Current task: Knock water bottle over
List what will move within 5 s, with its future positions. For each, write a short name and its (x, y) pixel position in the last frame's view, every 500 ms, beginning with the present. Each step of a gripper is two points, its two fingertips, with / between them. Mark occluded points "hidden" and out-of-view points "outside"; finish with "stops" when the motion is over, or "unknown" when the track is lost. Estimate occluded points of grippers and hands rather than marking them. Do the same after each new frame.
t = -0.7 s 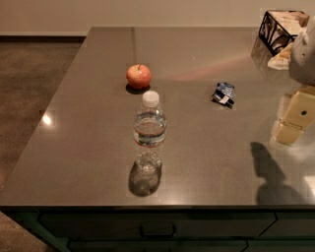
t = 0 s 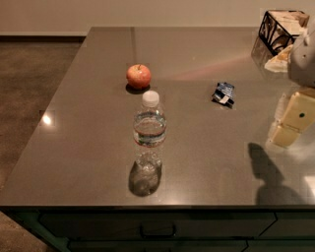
clear plastic water bottle: (150, 132) (150, 132) (150, 132) (150, 132) (150, 132) (150, 132) (148, 133) (149, 128) (154, 115) (150, 117) (157, 137)
robot gripper: (272, 148)/(265, 67) (247, 163)/(246, 78) (209, 174)/(221, 91) (171, 177)/(197, 99) (145, 166)/(184, 94) (127, 165)/(170, 95) (119, 153)/(156, 99) (119, 136)/(148, 99) (125, 118)/(150, 88) (122, 127)/(141, 98) (134, 153)/(146, 125)

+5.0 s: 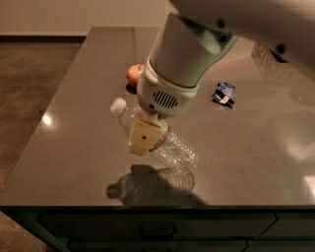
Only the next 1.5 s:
clear plastic water bottle: (157, 137) (169, 132) (181, 128) (189, 125)
robot gripper: (134, 153)/(146, 125) (149, 149)/(156, 122) (164, 146)/(167, 120) (174, 144)/(174, 118)

